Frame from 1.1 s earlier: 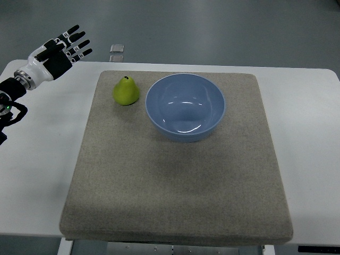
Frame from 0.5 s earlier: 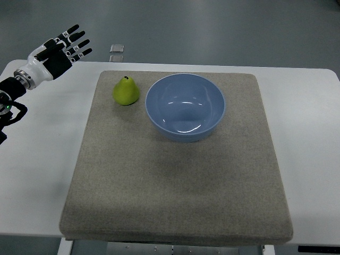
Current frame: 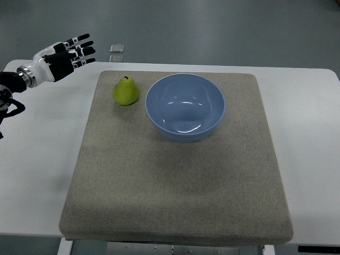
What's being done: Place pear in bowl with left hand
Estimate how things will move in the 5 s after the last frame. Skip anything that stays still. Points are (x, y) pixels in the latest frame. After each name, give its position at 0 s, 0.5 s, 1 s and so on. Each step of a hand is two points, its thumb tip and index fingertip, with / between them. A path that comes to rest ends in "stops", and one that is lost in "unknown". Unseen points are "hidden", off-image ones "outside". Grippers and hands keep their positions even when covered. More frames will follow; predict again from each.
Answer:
green pear: (126, 92) (126, 92) (126, 92) (126, 92) (126, 92) (126, 92) (126, 92) (125, 85) (124, 64) (142, 79) (161, 96)
black and white robot hand: (75, 55)/(89, 35) (109, 77)/(109, 49) (111, 80)/(115, 48) (112, 92)/(123, 59) (114, 103)/(129, 70) (116, 107)/(131, 73) (120, 107)/(134, 78) (126, 100)/(138, 79) (127, 81)/(137, 56) (143, 96)/(157, 72) (158, 114)/(178, 90)

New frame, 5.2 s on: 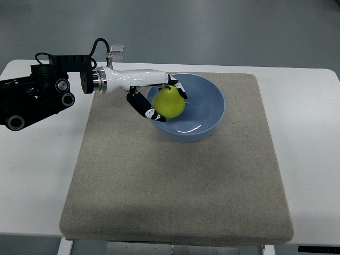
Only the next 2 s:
green pear: (168, 103) (194, 114) (180, 112) (180, 111) (181, 109)
black and white robot hand: (165, 121)/(186, 98) (167, 123)/(198, 82) (149, 49)/(149, 8) (107, 42)/(113, 10) (73, 37)/(84, 12)

